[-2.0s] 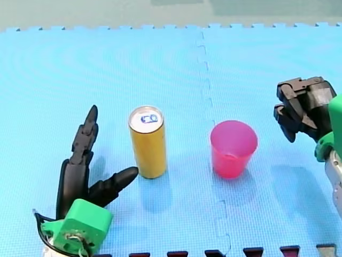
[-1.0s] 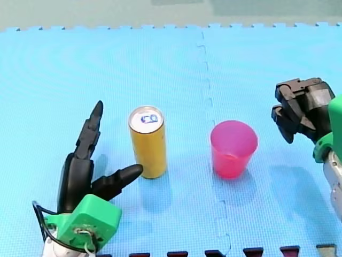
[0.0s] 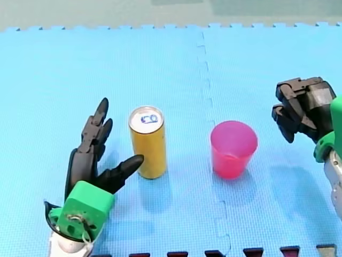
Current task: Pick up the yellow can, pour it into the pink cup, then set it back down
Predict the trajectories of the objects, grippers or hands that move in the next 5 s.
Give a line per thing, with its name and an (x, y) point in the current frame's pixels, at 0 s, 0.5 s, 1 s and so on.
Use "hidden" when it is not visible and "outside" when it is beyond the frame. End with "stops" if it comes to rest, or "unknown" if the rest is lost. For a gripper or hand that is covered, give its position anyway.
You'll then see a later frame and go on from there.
robot's left hand: (125, 134) (132, 129) (137, 129) (141, 133) (144, 135) (144, 132) (143, 131) (142, 131) (142, 132) (146, 134) (151, 132)
robot's right hand: (272, 110) (273, 109) (274, 109) (275, 109) (277, 109) stops

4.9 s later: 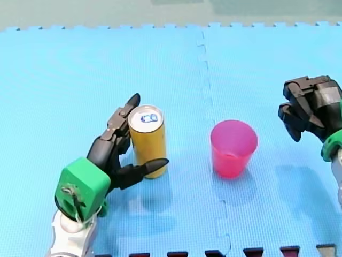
yellow can: (149, 142) (149, 142) (150, 142) (152, 142) (150, 142) (149, 142) (149, 142) (149, 141) (149, 142) (152, 130) (153, 130)
robot's left hand: (151, 132) (152, 127) (158, 125) (162, 128) (162, 128) (152, 124) (154, 124) (160, 122) (162, 121) (166, 125) (165, 126)

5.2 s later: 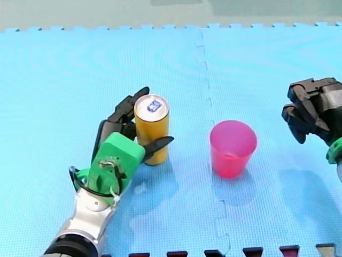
yellow can: (153, 130) (150, 125) (145, 119) (147, 97) (157, 79) (170, 79) (184, 73) (196, 74) (198, 76) (195, 80) (195, 80)
robot's left hand: (165, 126) (162, 121) (155, 119) (159, 88) (170, 71) (181, 81) (195, 74) (202, 75) (196, 80) (193, 80) (191, 78)
robot's right hand: (284, 111) (283, 111) (283, 111) (282, 112) (280, 112) (280, 111) (278, 113) stops

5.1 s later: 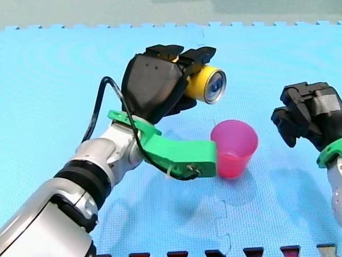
yellow can: (195, 80) (197, 79) (197, 79) (183, 80) (167, 86) (155, 102) (153, 111) (144, 121) (136, 130) (133, 133) (135, 136)
robot's left hand: (192, 78) (193, 80) (193, 79) (175, 83) (170, 82) (167, 105) (166, 108) (161, 115) (149, 124) (146, 127) (147, 133)
robot's right hand: (277, 113) (280, 112) (281, 111) (281, 110) (281, 110) (282, 110) (282, 111) (283, 111) (285, 111) (289, 111) (291, 111)

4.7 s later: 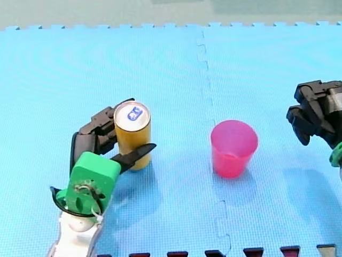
yellow can: (134, 135) (135, 137) (135, 136) (137, 138) (139, 137) stops
robot's left hand: (146, 129) (148, 132) (151, 131) (150, 132) (144, 134) (137, 135) (135, 136) (130, 131) (119, 131) (121, 151) (123, 159)
robot's right hand: (290, 111) (292, 110) (298, 109) (299, 108) (297, 109) (298, 107) (298, 107) (302, 107) stops

